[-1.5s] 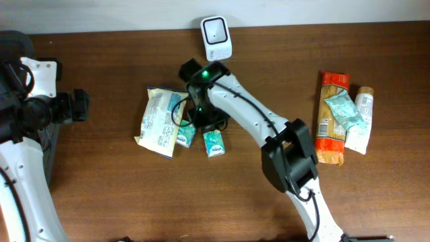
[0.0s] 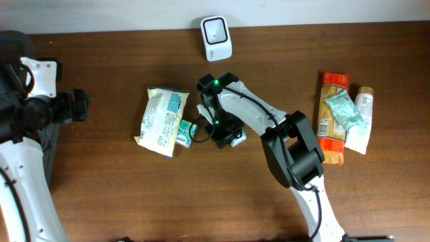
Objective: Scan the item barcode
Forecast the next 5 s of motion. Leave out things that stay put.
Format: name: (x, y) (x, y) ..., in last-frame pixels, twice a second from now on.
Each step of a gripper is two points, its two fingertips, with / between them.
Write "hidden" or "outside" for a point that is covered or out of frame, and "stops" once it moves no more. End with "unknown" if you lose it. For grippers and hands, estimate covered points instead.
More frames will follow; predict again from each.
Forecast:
teal tissue pack: (236, 134) (241, 129) (241, 127) (241, 126) (241, 127) (241, 128) (240, 129) (239, 130) (232, 115) (235, 104) (235, 102)
robot's right gripper: (219, 147)/(225, 143) (228, 141)/(234, 138) (251, 101)/(270, 99) (245, 118)/(262, 119) (244, 126)/(254, 128) (245, 119)/(257, 121) (245, 130)/(257, 131) (244, 131)/(245, 131) (241, 114)/(241, 114) (241, 107)/(241, 107) (240, 106)/(240, 106)

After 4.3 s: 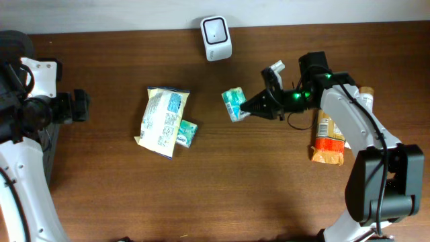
teal tissue pack: (235, 104) (235, 104) (235, 100) (228, 83) hidden hidden (227, 37) (267, 63) (305, 90) (323, 118) (305, 126)
robot's right gripper: (241, 108)/(241, 108) (241, 107)/(241, 107) (241, 105)/(241, 105) (237, 81)/(238, 81) (224, 12)/(224, 12) (219, 27)/(219, 27) (220, 24)/(221, 24) (223, 42)/(223, 42) (314, 89)/(315, 89) (332, 114)/(342, 118) (291, 94)/(306, 101)

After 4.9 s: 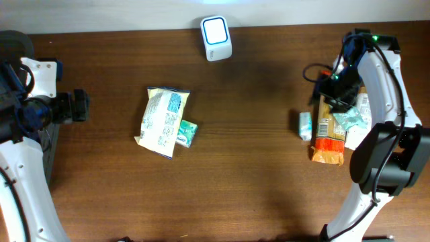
teal tissue pack: (305, 126) hidden (294, 126) (294, 126) (294, 126) (294, 126) hidden (294, 126) stops
teal tissue pack: (185, 134) (185, 134) (186, 135) (204, 144) (215, 149) hidden (215, 111) (215, 111) (214, 113) (223, 100) (238, 80)
robot's right gripper: (307, 102)/(323, 109) (193, 111)/(205, 112) (176, 124)/(188, 122) (212, 141)/(225, 137) (220, 163)/(222, 162) (198, 132)/(201, 132) (211, 102)/(220, 103) (221, 105)/(229, 105) (220, 111)/(225, 112) (227, 102)/(227, 102) (251, 81)/(251, 82)

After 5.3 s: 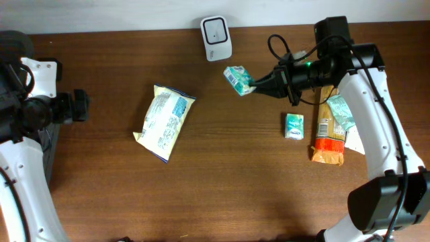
teal tissue pack: (239, 80) (248, 89) hidden (210, 24) (210, 23) (202, 29) (234, 81) (289, 118) (307, 121) stops
robot's right gripper: (251, 86)/(251, 87) (257, 94)/(257, 94) (255, 16)/(256, 16) (222, 26)/(222, 26) (219, 27)/(219, 27) (211, 38)/(211, 38) (244, 92)/(244, 91) (307, 118)/(317, 122) (243, 101)/(269, 105) (149, 98)/(166, 95) (150, 108)/(156, 104)

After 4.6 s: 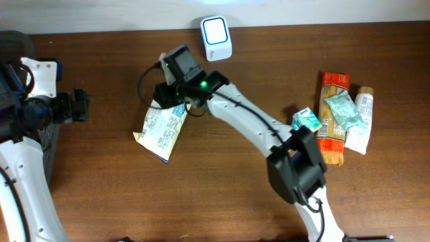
pale yellow snack bag: (164, 123) (161, 124) (166, 123) (167, 122) (167, 123) (169, 124) (180, 116) (203, 90) (214, 57) (220, 13) (230, 8)
robot's right gripper: (153, 98)/(164, 94) (151, 113)/(157, 109) (159, 112)/(171, 106) (179, 95)/(197, 86) (172, 119)/(186, 110) (175, 118)/(184, 115) (194, 112)/(194, 112) (228, 88)/(228, 88) (217, 51)/(217, 51) (217, 6)/(217, 6) outside

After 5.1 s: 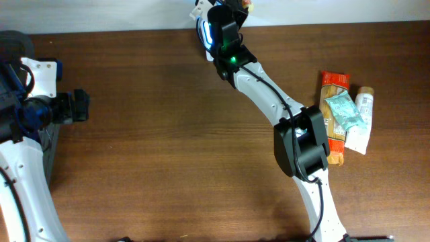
pale yellow snack bag: (232, 7) (230, 13) (296, 56) (342, 91) (348, 105) hidden hidden hidden (351, 110) stops
robot's right gripper: outside (233, 6)/(233, 6) (292, 35)/(292, 35) (362, 95)/(362, 95) (363, 104)/(381, 116) (277, 106)/(310, 98) (246, 138)/(282, 114) (264, 88)/(309, 66) (292, 138)/(331, 125) (283, 154)/(317, 142) (283, 154)/(317, 142)

